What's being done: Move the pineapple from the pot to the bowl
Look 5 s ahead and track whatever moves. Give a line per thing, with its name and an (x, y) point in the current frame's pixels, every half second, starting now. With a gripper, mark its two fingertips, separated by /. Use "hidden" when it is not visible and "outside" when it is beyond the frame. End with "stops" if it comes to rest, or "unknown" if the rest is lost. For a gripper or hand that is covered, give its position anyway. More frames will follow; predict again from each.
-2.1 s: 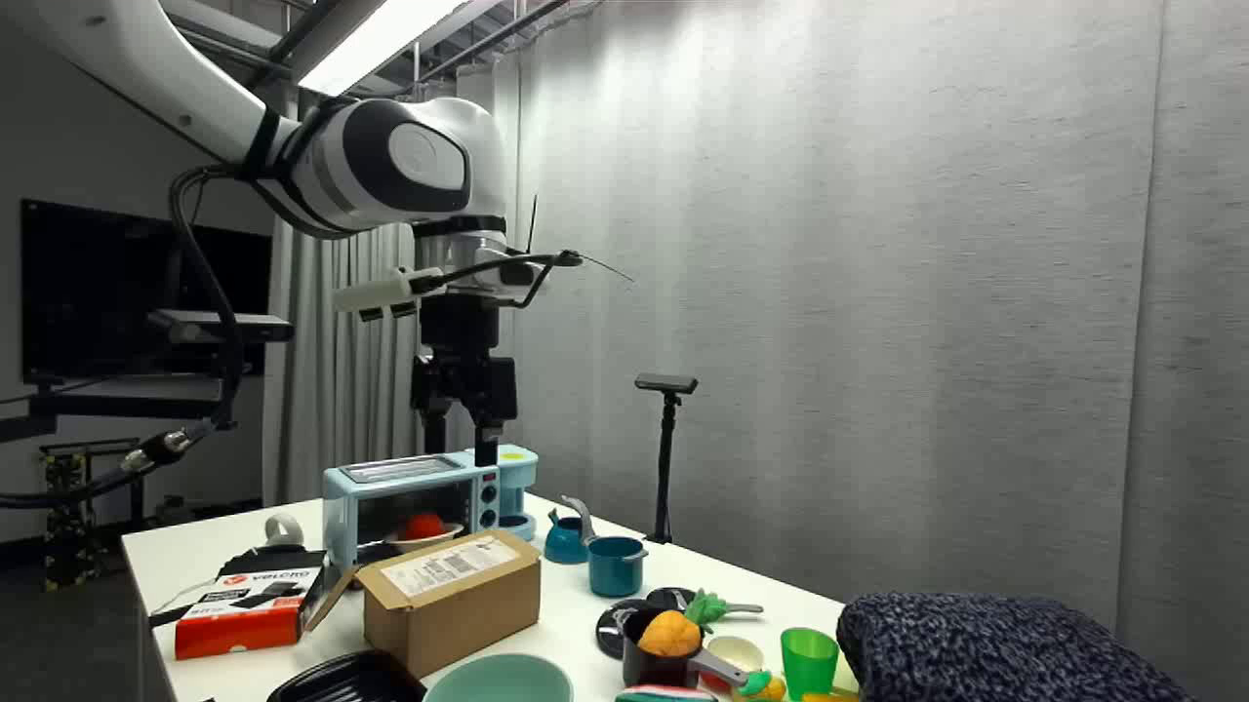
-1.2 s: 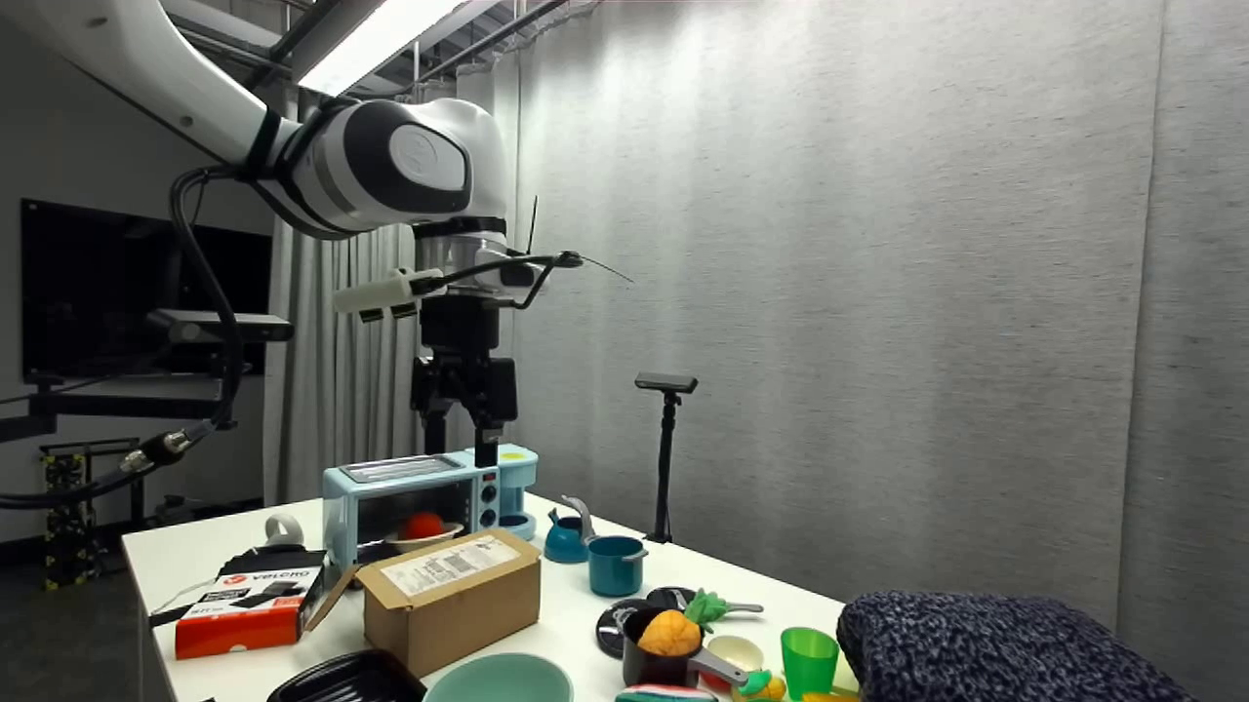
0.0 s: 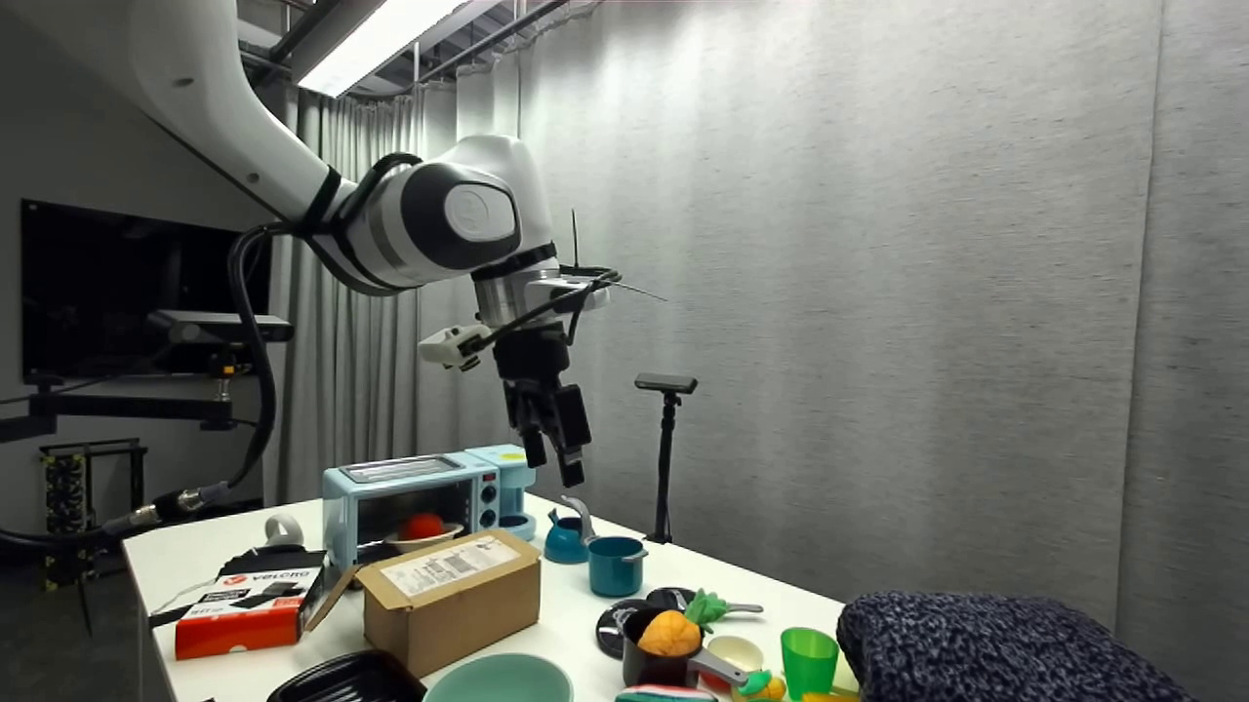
gripper: (575, 482)/(541, 466) (575, 483)/(541, 466) (613, 536)/(577, 512) (671, 592)/(632, 562) (662, 590)/(624, 564) (673, 602)/(636, 574) (690, 618)/(654, 590) (688, 638)/(655, 605) (686, 647)/(657, 615) (685, 648)/(669, 631) (681, 648)/(676, 643)

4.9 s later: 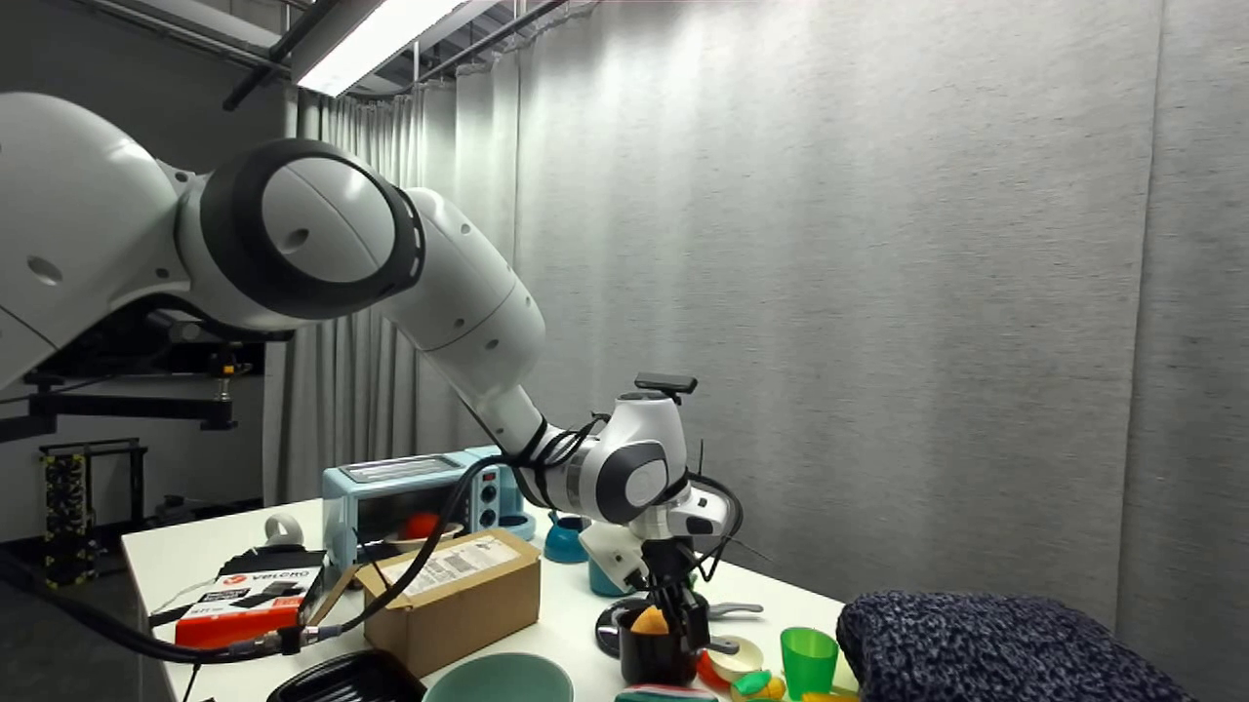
plush pineapple toy: (660, 622) (658, 622) (659, 624) (660, 626) (663, 628) (658, 600) (652, 567) (570, 559) (520, 574) (516, 624) (513, 674)
gripper: (681, 646)/(678, 643) (679, 644)/(659, 625) (681, 620)/(647, 591) (678, 633)/(646, 601) (678, 645)/(659, 622) (672, 626)/(668, 621) (662, 560)/(658, 557) (586, 520)/(581, 517) (527, 566)/(521, 564) (515, 627)/(509, 624) (529, 689)/(509, 677)

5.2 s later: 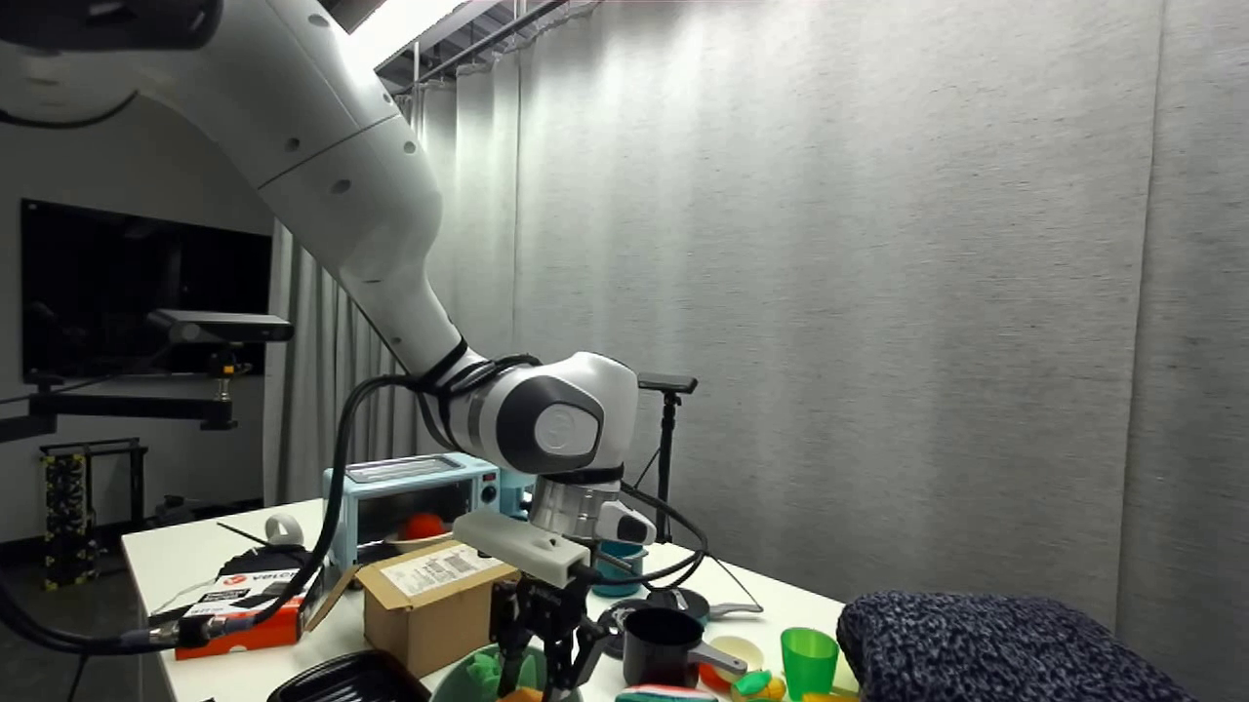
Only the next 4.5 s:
plush pineapple toy: (511, 694) (546, 700) (578, 698) (568, 699) (558, 700) (556, 698) (555, 696) (549, 695) (523, 698) (519, 698)
pale green bowl: (500, 688) (531, 697) (568, 688) (561, 690) (553, 692) (549, 690) (545, 687) (537, 685) (507, 688) (503, 688)
gripper: outside/(509, 695) outside/(515, 692) outside/(523, 668) (575, 631)/(539, 603) (607, 631)/(596, 623) (571, 662)/(571, 661) (559, 666)/(558, 665) (510, 619)/(509, 619) (504, 619)/(504, 618) (588, 599)/(588, 599)

